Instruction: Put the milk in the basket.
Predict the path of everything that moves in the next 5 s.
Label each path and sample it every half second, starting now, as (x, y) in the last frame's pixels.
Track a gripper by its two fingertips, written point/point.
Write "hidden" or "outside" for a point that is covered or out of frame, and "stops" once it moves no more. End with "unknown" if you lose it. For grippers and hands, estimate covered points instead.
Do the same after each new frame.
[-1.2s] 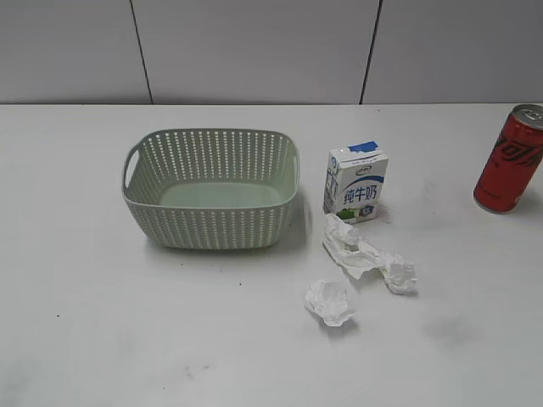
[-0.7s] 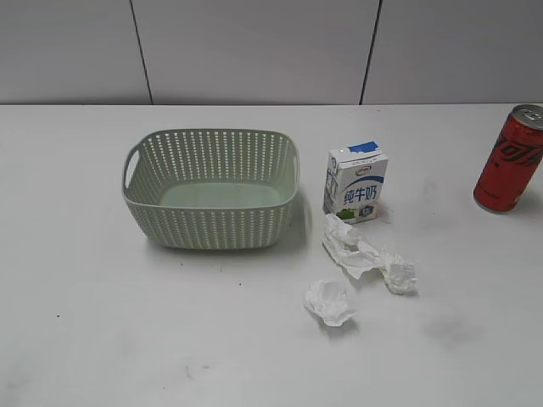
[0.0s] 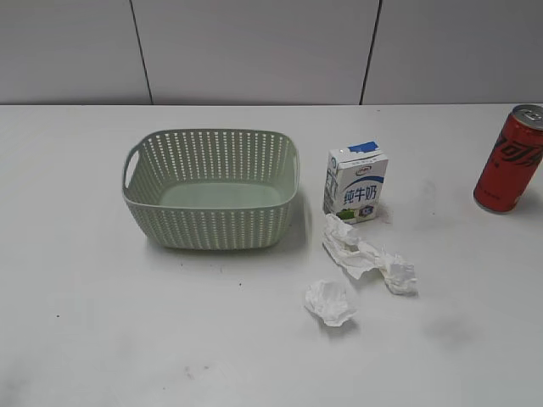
white and blue milk carton: (356, 182) (356, 182) (356, 182) (356, 182) (356, 182) (356, 182) (338, 176) (266, 148) (194, 120) (198, 146) (201, 171)
robot's left gripper: outside outside outside/(29, 30) (151, 27)/(185, 56) (317, 86)/(338, 118) (358, 139)/(374, 175) (357, 161)/(365, 179) (332, 15)/(343, 38) (188, 87)/(203, 105) (195, 159)/(210, 174) (178, 76)/(213, 102)

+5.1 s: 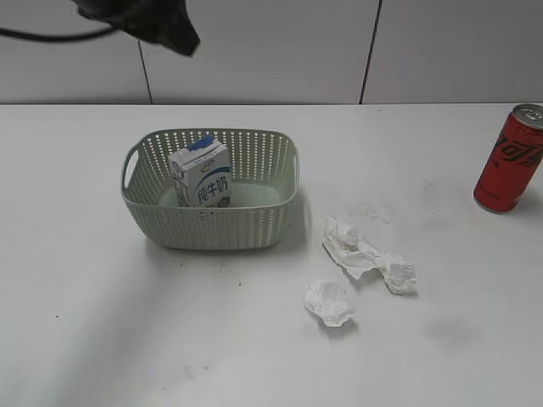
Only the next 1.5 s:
robot's left gripper: (148, 28)/(186, 47) outside/(9, 59) outside outside

